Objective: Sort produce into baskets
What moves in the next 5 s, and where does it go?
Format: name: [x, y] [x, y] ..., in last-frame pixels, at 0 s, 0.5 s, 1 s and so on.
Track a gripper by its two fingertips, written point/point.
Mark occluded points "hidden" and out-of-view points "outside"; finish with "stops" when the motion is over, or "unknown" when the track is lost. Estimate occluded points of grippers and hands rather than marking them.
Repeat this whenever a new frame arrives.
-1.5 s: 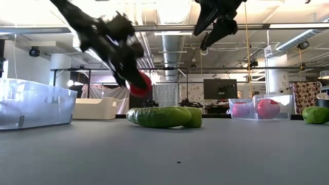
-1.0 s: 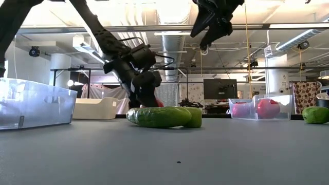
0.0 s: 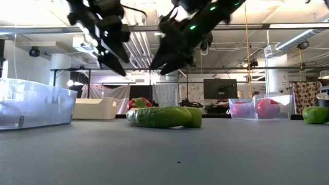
red toy fruit with green leaves: [140, 109] [140, 109] [141, 109] [142, 109] [173, 94] [226, 86] [249, 96] [251, 109] stops
robot's left gripper: [125, 75]/[128, 63] [110, 75]/[114, 59] [105, 84]/[110, 68] [108, 84]/[114, 69] [108, 81]/[114, 67] [106, 76]/[109, 62] [109, 67]/[112, 52] [107, 60]/[110, 44] [117, 63]/[113, 53] [141, 88]/[133, 85] [154, 117]/[145, 119]
robot's right gripper: [151, 70]/[161, 75] [134, 96]/[144, 98] [131, 103]/[141, 103] [134, 117]/[144, 115] [159, 102]/[166, 100] [231, 89]/[240, 85] [244, 106]/[258, 103] [239, 98]/[255, 95] [209, 71]/[220, 77] [230, 50]/[240, 56] [220, 32]/[231, 41]

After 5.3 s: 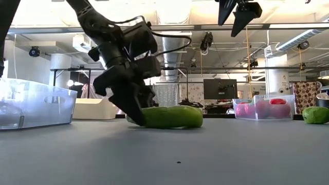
green cucumber: [164, 117] [114, 102] [63, 87] [25, 79] [31, 100] [36, 113] stops
robot's left gripper: [151, 127]/[143, 126] [97, 93]/[93, 87] [20, 60]/[26, 55] outside/[14, 88] outside/[23, 95] outside outside outside outside outside [42, 57]/[42, 56]
robot's right gripper: [220, 27]/[232, 37] [222, 21]/[234, 33] [211, 8]/[221, 25] outside/[254, 15] outside/[290, 43] outside/[236, 38] outside/[215, 52] outside/[207, 58] [165, 2]/[205, 59] [158, 12]/[199, 63] [154, 15]/[196, 64]

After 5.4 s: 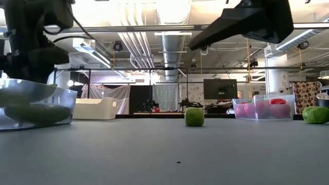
light green pointed gourd: [22, 94] [22, 115] stops
light green pointed gourd: hidden hidden hidden hidden hidden hidden hidden [198, 118] [162, 121] [167, 121] [167, 121]
small round green vegetable: [316, 115] [316, 115] [316, 115] [316, 115] [316, 115] [312, 115] [307, 115] stops
robot's left gripper: [30, 100]/[38, 100] [34, 105]/[43, 106] [66, 54]/[74, 43] [55, 32]/[57, 11] [37, 58]/[32, 33] [44, 52]/[44, 21] [59, 20]/outside [69, 22]/outside [77, 56]/[45, 42] [127, 83]/[110, 81] [144, 131]/[130, 141]
robot's right gripper: outside/[187, 49] [176, 9]/[217, 55] [280, 41]/[309, 40] [318, 83]/outside outside outside outside [184, 138]/[201, 142] [159, 116]/[180, 117] outside/[237, 31] outside

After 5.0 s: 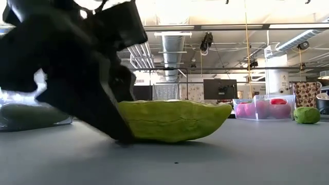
light green pointed gourd: [167, 121] [111, 103] [55, 84] [18, 78] [11, 90] [4, 98] [7, 114] [8, 117] stops
robot's left gripper: [144, 131]/[130, 141] [124, 137]/[120, 138] [35, 65]/[40, 62] outside outside outside outside/[8, 78] [99, 3]/outside outside outside [93, 14]/[89, 12]
robot's right gripper: outside outside outside/[278, 25] outside/[253, 36] outside/[252, 37] outside/[258, 5] outside outside outside outside outside

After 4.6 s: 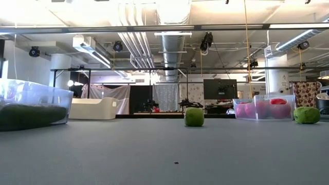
green cucumber: [33, 114] [33, 114] [33, 114] [33, 114] [33, 114] [33, 114] [35, 114] [41, 114] [50, 114] stops
light green pointed gourd: [17, 118] [17, 118] [17, 118] [17, 118] [17, 118] [17, 118] [19, 118] [23, 118] [29, 118] stops
light green pointed gourd: [8, 117] [8, 117] [8, 117] [8, 117] [8, 117] [8, 117] [8, 117] [11, 117] [14, 117] stops
green cucumber: hidden hidden hidden [299, 49] [94, 96] [78, 109] [72, 118] [79, 119] [84, 117] [79, 110] [53, 76]
clear plastic basket: [30, 105] [30, 105] [30, 105] [30, 105] [30, 105] [30, 105] [31, 105] [34, 105] [38, 105] stops
robot's left gripper: outside [87, 16]/[85, 18] [83, 18]/[80, 23] [66, 20]/[54, 22] outside [49, 40]/[38, 15] [66, 87]/[64, 75] [89, 108]/[93, 106] [96, 88]/[96, 90] [99, 139]/[88, 155] [100, 78]/[99, 78]
robot's right gripper: outside outside outside [285, 20]/[310, 30] [112, 73]/[128, 89] [90, 87]/[114, 109] [104, 43]/[139, 75] outside/[138, 44] [103, 1]/[142, 45] [109, 3]/[151, 49] [119, 8]/[160, 52]

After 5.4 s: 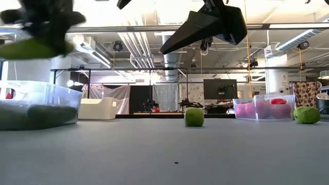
green cucumber: [32, 49] [13, 96] stops
small round green vegetable: hidden hidden hidden hidden hidden hidden hidden [69, 63] [81, 82] hidden hidden
robot's left gripper: [57, 57]/[64, 58] [24, 95]/[44, 96] [34, 42]/[54, 26] outside outside outside [8, 38]/[2, 39] [70, 60]/[76, 65] [79, 88]/[87, 91] [79, 107]/[88, 110] [76, 102]/[88, 107]
robot's right gripper: [121, 10]/[161, 52] [147, 7]/[176, 49] [164, 8]/[184, 44] [153, 19]/[175, 42] [144, 27]/[168, 49] [140, 27]/[170, 53] [128, 13]/[157, 42] outside outside [167, 38]/[170, 45] [170, 69]/[176, 78]

